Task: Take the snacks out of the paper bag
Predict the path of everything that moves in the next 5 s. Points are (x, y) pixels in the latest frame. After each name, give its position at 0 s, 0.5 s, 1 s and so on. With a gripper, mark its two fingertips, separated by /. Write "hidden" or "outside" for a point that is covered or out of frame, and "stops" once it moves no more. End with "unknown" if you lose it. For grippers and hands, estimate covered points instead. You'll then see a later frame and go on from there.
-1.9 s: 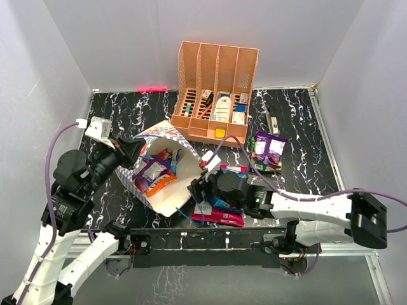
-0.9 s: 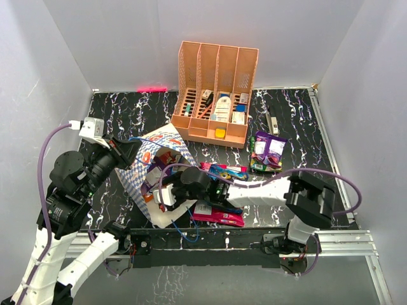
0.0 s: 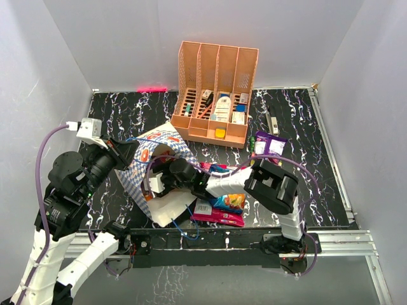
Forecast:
purple candy packet: (152, 179) (153, 176) (152, 180) (151, 184) (149, 186) (151, 186) (151, 191) (156, 191) (178, 175) (227, 144) (269, 132)
small red snack packet: hidden (162, 157) (162, 158) (163, 159) (162, 161) (161, 162) (160, 162) (159, 165) stops
robot's left gripper: (137, 141)/(138, 141) (136, 141)/(137, 141) (132, 141)/(133, 141) (131, 141)/(132, 141) (131, 141)/(132, 141) (131, 141)/(132, 141) (131, 141)/(132, 141) (127, 141)/(128, 140) stops
robot's right gripper: (158, 180)/(156, 166) (156, 172)/(156, 169) (156, 171)/(156, 170) (162, 186)/(162, 176) (159, 188)/(157, 173) (156, 191)/(152, 175) (153, 186)/(152, 182) (167, 189)/(167, 186) (194, 184)/(194, 180) (239, 135)/(242, 133) (273, 134)/(276, 134)

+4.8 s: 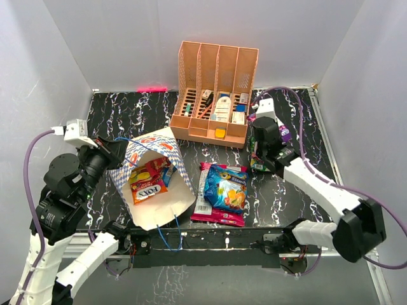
blue checkered paper bag: (153, 179) (153, 179) (153, 179) (153, 179) (153, 179) (152, 179) (152, 179) (151, 176) (150, 174) (149, 172) (149, 170)
purple candy packet: (269, 129) (268, 137) (267, 143) stops
orange Fox's candy packet: (147, 184) (147, 184) (147, 184) (147, 184) (147, 184) (147, 185) (147, 185) (145, 183) (144, 181) (142, 179) (141, 178)
robot's left gripper: (125, 140)/(126, 139) (126, 140)/(127, 140) (125, 140)/(126, 140) (125, 140)/(127, 140) (127, 140)/(128, 140) (131, 140)/(132, 140) (133, 141)/(134, 141) stops
robot's right gripper: (269, 128)/(272, 128) (269, 141)/(272, 141) (265, 148)/(271, 147) (255, 150)/(274, 147) (227, 146)/(243, 134) (172, 217)/(168, 198) (157, 194)/(157, 183) (153, 178)/(155, 168) (153, 169)/(156, 158) (151, 164)/(154, 155) (150, 166)/(154, 154)

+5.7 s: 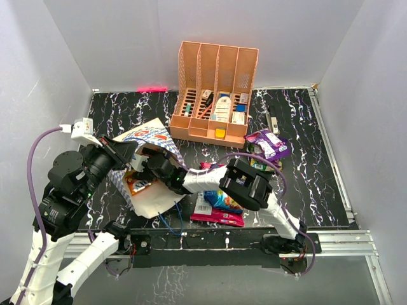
blue checkered paper bag: (148, 168) (148, 168) (148, 167) (148, 167) (148, 169) (149, 174) stops
small red snack packet: hidden hidden hidden hidden (152, 175) (159, 180) (202, 168) hidden hidden hidden (219, 185)
robot's left gripper: (136, 142)/(137, 142) (136, 142)/(137, 142) (134, 144)/(135, 144) (135, 144)/(135, 143) (134, 142)/(135, 142) (129, 142)/(130, 142) (129, 142)/(130, 142) (131, 141)/(132, 141) (128, 142)/(129, 141) stops
robot's right gripper: (143, 167)/(149, 152) (145, 158)/(150, 148) (151, 153)/(155, 146) (148, 154)/(148, 152) (148, 166)/(149, 164) (163, 182)/(164, 179) (205, 171)/(207, 169) (226, 175)/(228, 174) (219, 179)/(223, 176) (208, 188)/(221, 178) (203, 184)/(220, 173)

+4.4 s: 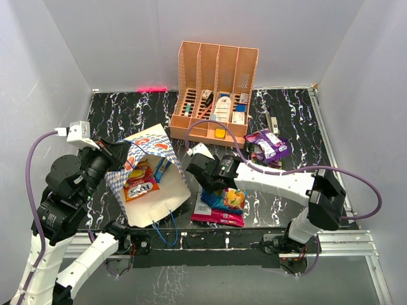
blue checkered paper bag: (148, 177) (148, 177) (148, 177) (147, 177) (145, 172) (144, 167) (143, 165) (145, 175) stops
orange Fox's candy packet: (140, 182) (140, 182) (140, 182) (139, 182) (139, 178) (138, 173) (138, 172) (139, 180) (150, 185) (190, 176) (228, 163)
robot's right gripper: (211, 186)/(221, 178) (203, 184)/(221, 173) (180, 188)/(193, 172) (148, 216)/(148, 193) (141, 202)/(139, 186) (138, 186)/(138, 172) (138, 180)/(138, 178) (140, 183)/(140, 181) (145, 177)/(145, 175) (187, 169)/(188, 167) (235, 149)/(237, 148)

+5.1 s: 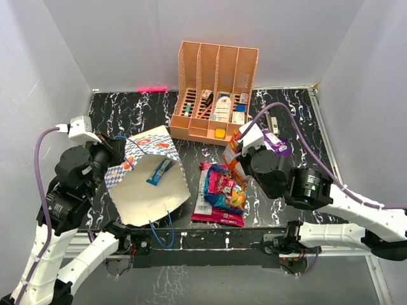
orange Fox's candy packet: (237, 159) (245, 168) (243, 167) (235, 169) (225, 171) (220, 171) (221, 172) (223, 173) stops
robot's left gripper: (123, 139)/(124, 138) (122, 139)/(123, 139) (120, 139)/(121, 139) (119, 142)/(120, 141) (118, 143)/(120, 143) (117, 144)/(118, 144) (117, 145)/(118, 144) (117, 145)/(118, 144) (118, 145)/(119, 144) (120, 143)/(121, 143) (128, 143)/(130, 142)
robot's right gripper: (241, 148)/(243, 147) (238, 151)/(240, 150) (238, 150)/(240, 149) (226, 158)/(227, 156) (208, 174)/(210, 173) (205, 184)/(206, 183) (210, 185)/(211, 184) (209, 187)/(217, 183) (205, 186)/(218, 178) (197, 203)/(202, 183) (159, 207)/(153, 187)

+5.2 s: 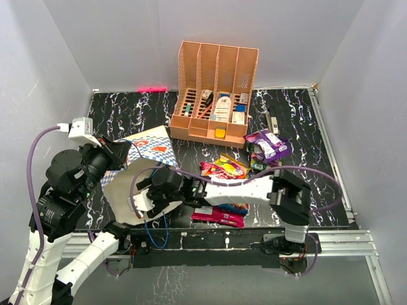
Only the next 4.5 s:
blue snack bar: (156, 172) (156, 173) hidden hidden hidden hidden hidden (225, 184) (224, 185) (222, 188)
robot's right gripper: (150, 201)/(144, 184) (156, 187)/(149, 173) (154, 171)/(149, 159) (149, 163)/(149, 162) (144, 166)/(144, 164) (155, 183)/(155, 181) (198, 158)/(199, 156) (218, 168)/(220, 167) (215, 173)/(217, 172) (210, 181)/(215, 174)

